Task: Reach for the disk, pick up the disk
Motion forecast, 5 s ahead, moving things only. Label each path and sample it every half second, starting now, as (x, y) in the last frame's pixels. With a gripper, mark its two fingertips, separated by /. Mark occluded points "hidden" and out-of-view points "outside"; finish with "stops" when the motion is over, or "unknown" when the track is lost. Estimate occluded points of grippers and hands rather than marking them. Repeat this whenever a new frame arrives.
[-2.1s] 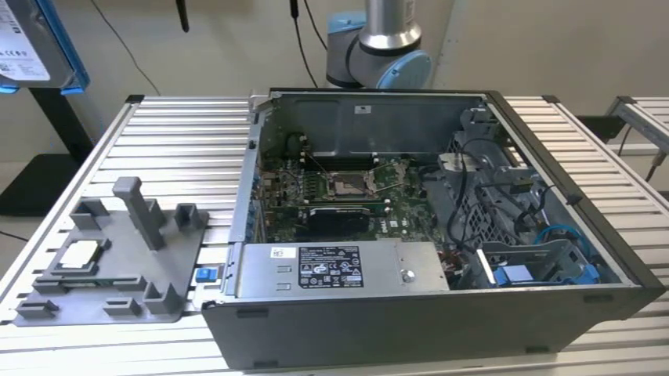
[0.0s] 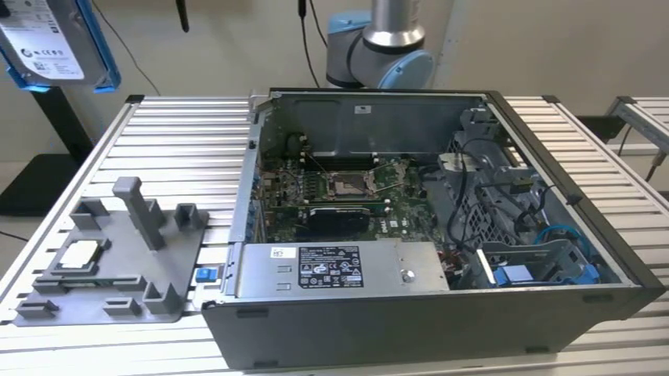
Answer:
hard disk in blue caddy: (44, 37) (58, 37) (72, 37) (86, 37) (100, 37) (109, 37) (119, 37) (131, 36) (144, 36) (158, 35) (172, 35)
gripper: (8, 14)/(8, 14) (26, 14)/(26, 14) (42, 14)/(42, 14) (58, 14)/(58, 14) (74, 14)/(74, 14) (84, 15)/(84, 15) (93, 15)/(93, 15) (106, 15)/(106, 15) (119, 15)/(119, 15) (134, 15)/(134, 15) (148, 15)/(148, 15)

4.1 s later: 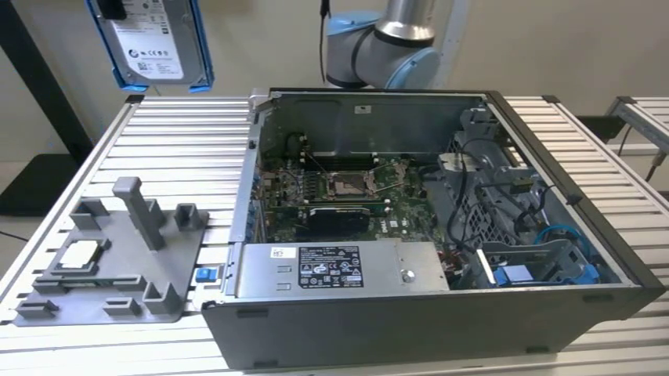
hard disk in blue caddy: (146, 35) (160, 35) (174, 35) (189, 35) (203, 35) (219, 35) (235, 34) (251, 34) (266, 34) (282, 34) (299, 34)
gripper: (122, 15)/(122, 15) (136, 15)/(136, 15) (151, 15)/(151, 15) (165, 16)/(165, 16) (183, 16)/(183, 16) (199, 16)/(199, 16) (214, 16)/(214, 16) (229, 17)/(229, 17) (245, 17)/(245, 17) (260, 17)/(260, 17) (277, 17)/(277, 17)

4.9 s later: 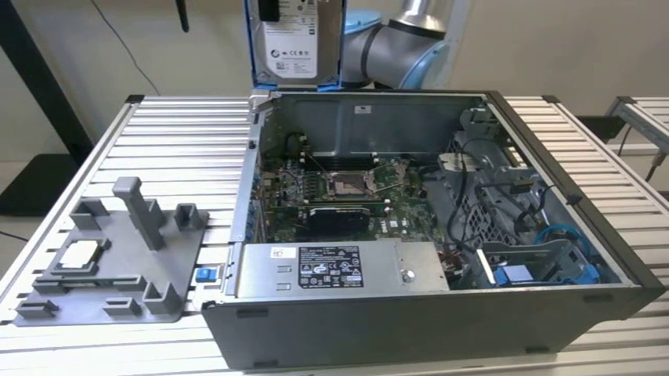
hard disk in blue caddy: (296, 34) (311, 34) (326, 34) (344, 34) (364, 34) (380, 35) (396, 35) (412, 35) (428, 35) (450, 35) (470, 35)
gripper: (273, 17)/(273, 17) (290, 17)/(290, 17) (307, 18)/(307, 18) (325, 18)/(325, 18) (342, 18)/(342, 18) (359, 18)/(359, 18) (376, 19)/(376, 19) (393, 19)/(393, 19) (409, 19)/(409, 19) (424, 20)/(424, 20) (451, 20)/(451, 20)

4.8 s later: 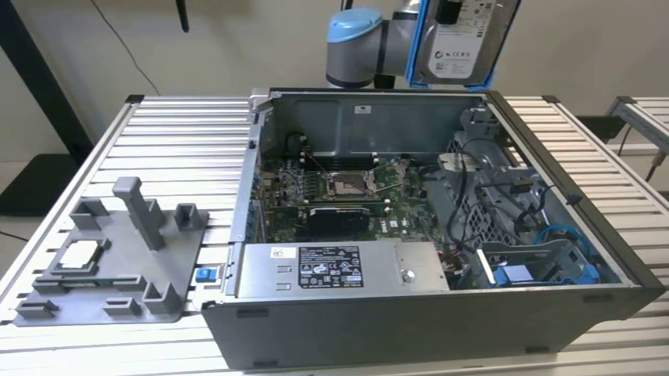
hard disk in blue caddy: (464, 35) (479, 35) (494, 36) (508, 37) (519, 37) (530, 37) (540, 37) (546, 39) (551, 43) (561, 51) (573, 60)
gripper: (443, 20)/(443, 20) (460, 20)/(460, 20) (475, 20)/(475, 20) (489, 21)/(489, 21) (504, 21)/(504, 21) (518, 21)/(518, 21) (523, 21)/(523, 21) (521, 23)/(521, 23) (527, 30)/(527, 30) (537, 39)/(537, 39) (548, 48)/(548, 48)

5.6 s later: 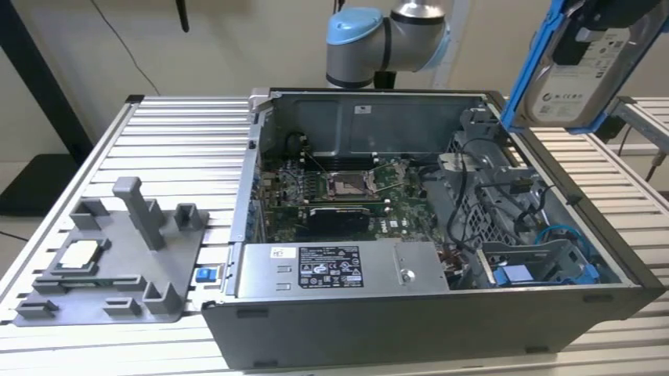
hard disk in blue caddy: (587, 72) (596, 84) (605, 96) (614, 108) (619, 117) (614, 129) (606, 144) (601, 157) (604, 167) (605, 174) (605, 176)
gripper: (561, 60)/(561, 60) (573, 71)/(573, 71) (586, 84)/(586, 84) (600, 98)/(600, 98) (607, 109)/(607, 109) (600, 121)/(600, 121) (587, 133)/(587, 133) (586, 148)/(586, 148) (589, 161)/(589, 161) (591, 165)/(591, 165) (590, 166)/(590, 166)

